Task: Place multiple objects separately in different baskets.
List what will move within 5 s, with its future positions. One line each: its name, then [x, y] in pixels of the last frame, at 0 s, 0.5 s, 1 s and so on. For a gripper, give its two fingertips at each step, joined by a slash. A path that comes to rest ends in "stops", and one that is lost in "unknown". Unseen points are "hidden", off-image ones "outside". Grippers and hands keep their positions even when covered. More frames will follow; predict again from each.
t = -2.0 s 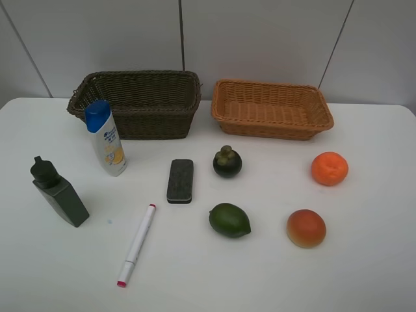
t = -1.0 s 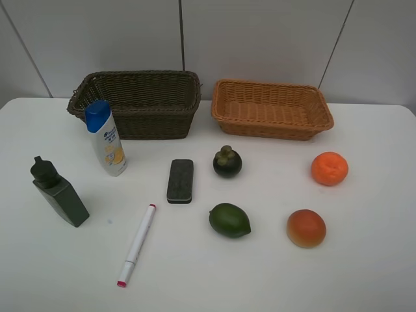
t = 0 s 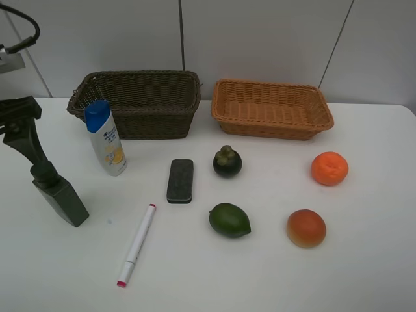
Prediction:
dark green bottle: [60, 193] [60, 193] [60, 193] [60, 193] [60, 196] [60, 159] [60, 104] [60, 48] [92, 70] [118, 93] [129, 95]
left gripper: [0, 187]/[45, 164] [4, 187]/[66, 166] [20, 189]/[77, 169] [30, 197]/[84, 178] [44, 196]/[77, 185] [49, 155]/[72, 149] [48, 99]/[72, 94] [47, 43]/[72, 39] [70, 62]/[99, 57] [87, 72]/[122, 65] [80, 50]/[122, 42]

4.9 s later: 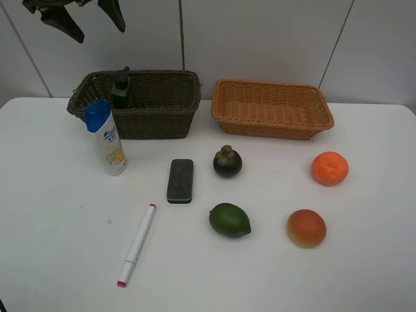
dark green bottle: [121, 92] [152, 105] stops
white shampoo bottle with blue cap: [107, 138] [107, 138] [107, 138] [107, 137] [106, 124] [107, 111] [118, 92] [127, 76] hidden hidden hidden
left gripper: [82, 42]/[123, 31] [72, 75]/[119, 77] [58, 131]/[103, 140] [80, 143]/[120, 150] [90, 141]/[116, 135] [99, 135]/[114, 120] [105, 102]/[126, 94] [108, 72]/[136, 69] [100, 57]/[135, 51] [91, 42]/[134, 33] [87, 54]/[135, 46]

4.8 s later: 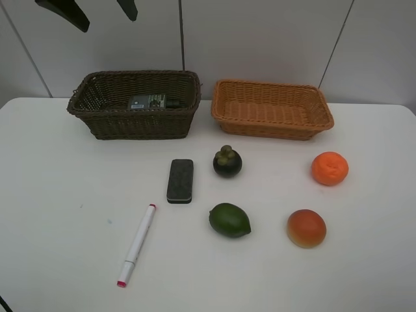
white marker with pink ends: [136, 245] [136, 245] [136, 245] [136, 245] [136, 245] [136, 245] [130, 244] [129, 228] [135, 107] [136, 80] [138, 100]
left gripper: [86, 31]/[133, 20] [91, 102]/[138, 100] [96, 174]/[143, 180] [102, 232]/[148, 244] [106, 233]/[151, 246] [109, 231]/[153, 243] [111, 239]/[141, 248] [122, 228]/[135, 232] [129, 112]/[141, 114] [126, 70]/[143, 70] [113, 78]/[143, 74]

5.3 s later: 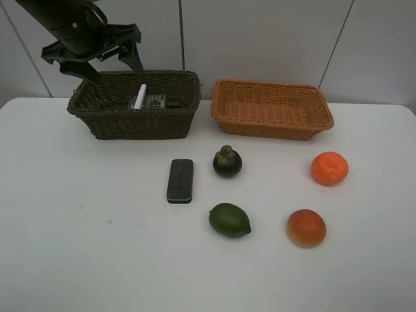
black board eraser: [181, 181] [181, 181] [181, 181] [181, 181] [181, 181] [175, 152] [166, 110] [157, 67] [157, 69] [166, 101] [166, 101]
left gripper: [97, 84]/[140, 73] [123, 131]/[173, 127] [148, 178]/[195, 182] [155, 182]/[199, 187] [160, 184]/[201, 189] [157, 157]/[193, 162] [151, 119]/[180, 120] [146, 80]/[168, 79] [126, 67]/[154, 65] [76, 78]/[123, 78] [0, 127]/[54, 126]

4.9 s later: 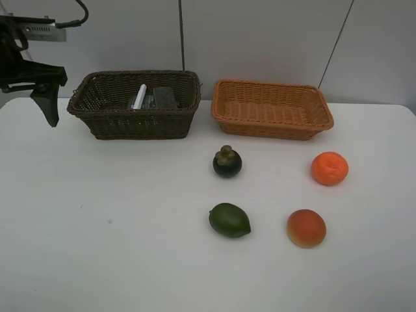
right gripper: outside outside outside outside outside outside outside [360, 172]/[415, 175] [325, 176]/[374, 176] [314, 173]/[357, 171] [312, 176]/[353, 172]

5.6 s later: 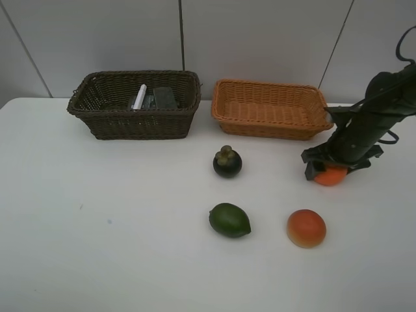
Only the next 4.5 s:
bright orange tangerine: [330, 168] [340, 135] [319, 89] [293, 97] [252, 97] [242, 98] [238, 99] stops
right gripper: [308, 179]/[346, 174] [316, 144]/[357, 139] [298, 97]/[336, 96] [292, 103]/[330, 105] [307, 101]/[351, 106] [301, 145]/[346, 146] [291, 198]/[336, 193] [286, 226]/[330, 220] [285, 234]/[330, 229] [292, 234]/[330, 228]

